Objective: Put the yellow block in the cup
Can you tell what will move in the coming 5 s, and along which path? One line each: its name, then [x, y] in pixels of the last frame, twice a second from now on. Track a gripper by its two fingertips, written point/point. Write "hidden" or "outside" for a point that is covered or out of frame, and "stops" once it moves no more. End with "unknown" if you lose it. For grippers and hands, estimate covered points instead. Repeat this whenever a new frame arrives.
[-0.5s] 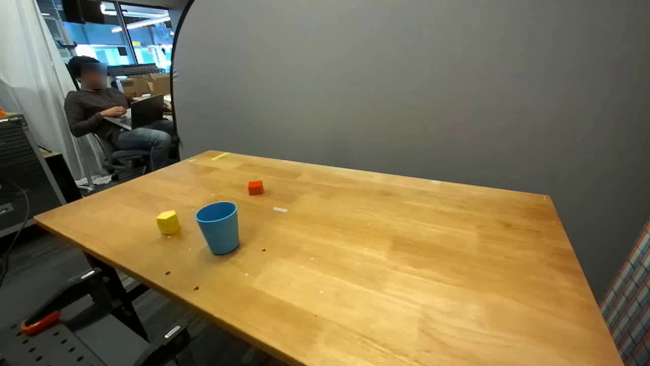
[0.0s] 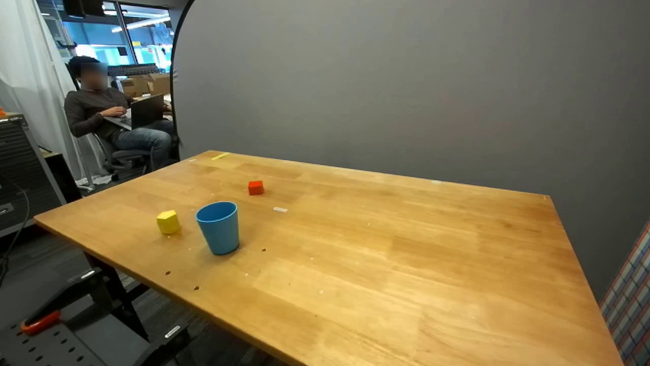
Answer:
yellow hexagonal block: [169, 223] [169, 223] [169, 223] [169, 223] [169, 223] [169, 223] [169, 223] [169, 223] [175, 215] [186, 202] [206, 158]
gripper: [97, 15]/[80, 17] [99, 20]/[81, 22] [110, 79]/[88, 79] [150, 142]/[130, 138] [174, 186]/[156, 183] [163, 217]/[145, 213] [159, 210]/[140, 206] [170, 214]/[151, 209] [170, 227]/[158, 224] [180, 219]/[172, 217] [203, 165]/[197, 163]

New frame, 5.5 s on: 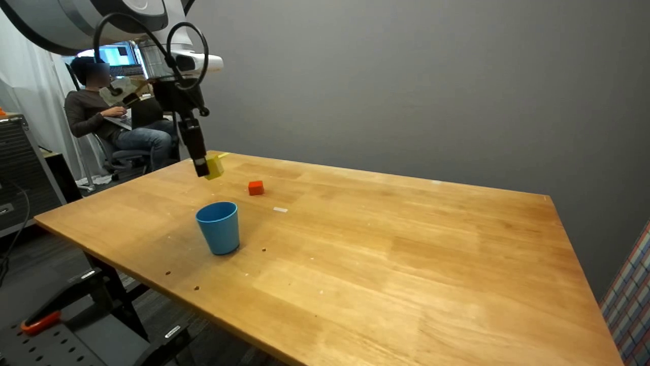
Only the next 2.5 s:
yellow hexagonal block: [212, 167] [221, 176] [220, 188] hidden hidden hidden
gripper: [204, 174]/[202, 170] [212, 184]/[212, 179] [210, 197]/[211, 192] [203, 200]/[206, 188] [171, 157]/[167, 152] [130, 101]/[116, 107]

